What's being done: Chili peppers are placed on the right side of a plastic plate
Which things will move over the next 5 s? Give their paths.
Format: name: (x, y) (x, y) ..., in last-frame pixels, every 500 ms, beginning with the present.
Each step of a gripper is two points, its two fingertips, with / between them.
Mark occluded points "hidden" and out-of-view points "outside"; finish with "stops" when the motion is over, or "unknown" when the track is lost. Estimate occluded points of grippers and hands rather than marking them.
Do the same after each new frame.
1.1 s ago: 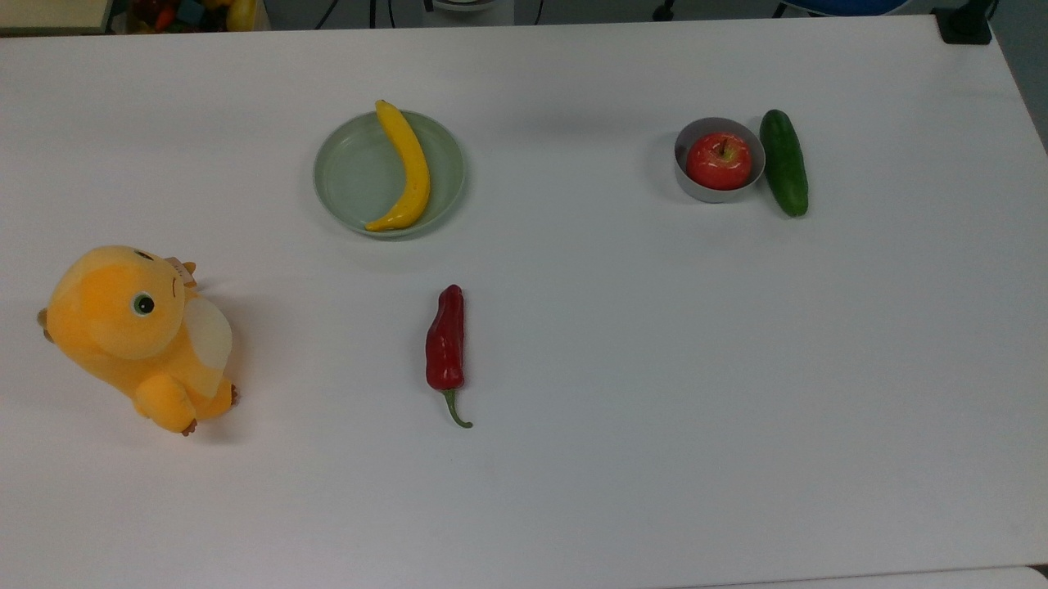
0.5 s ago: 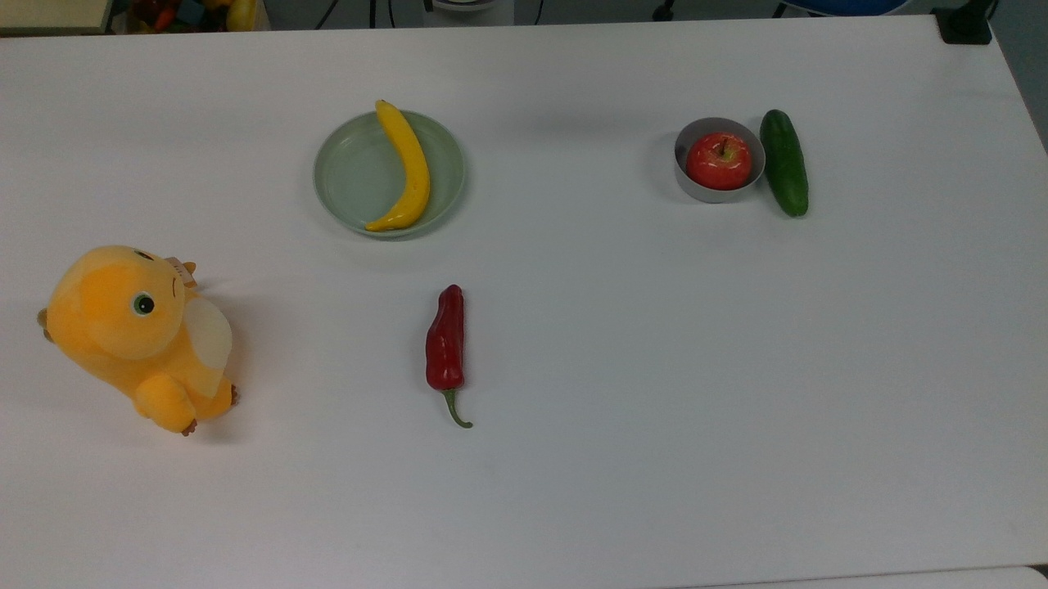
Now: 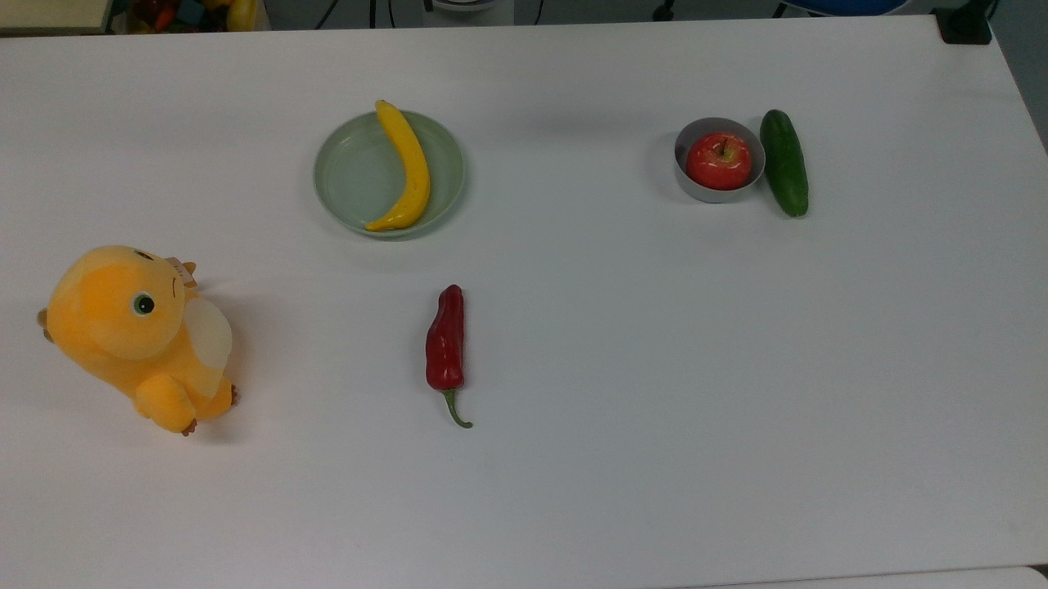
red chili pepper: (445, 349) (445, 349) (445, 349) (445, 349) (445, 349) (445, 349) (445, 349) (445, 349) (445, 349) (421, 329) (366, 271)
gripper: (430, 7)/outside (430, 8)/outside (426, 46)/(519, 33) (367, 192)/(455, 189) (369, 271)/(448, 270) (387, 300)/(462, 299) (400, 322)/(473, 320) (418, 335)/(473, 334) (432, 338)/(460, 338) (413, 332)/(442, 333) (350, 251)/(381, 253)

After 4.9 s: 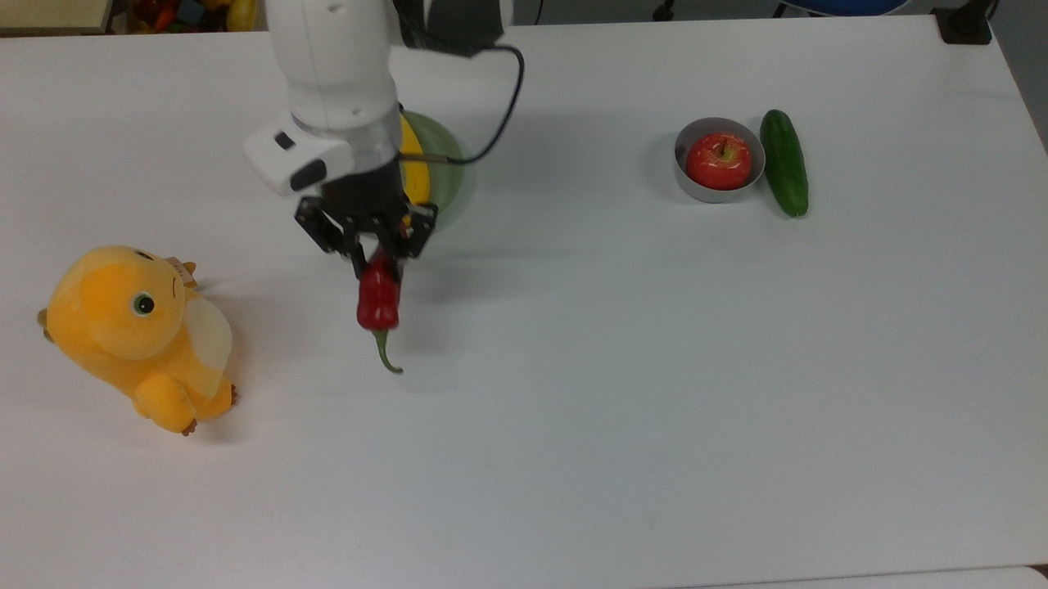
red chili pepper: (380, 288) (321, 219) (260, 183) (259, 162) (277, 158) (288, 159) stops
gripper: (365, 275)/(395, 277) (301, 203)/(331, 203) (246, 170)/(274, 169) (244, 150)/(270, 147) (263, 144)/(289, 140) (257, 142)/(297, 137) (228, 128)/(286, 121) (184, 66)/(261, 77) (239, 1)/(322, 16) outside outside

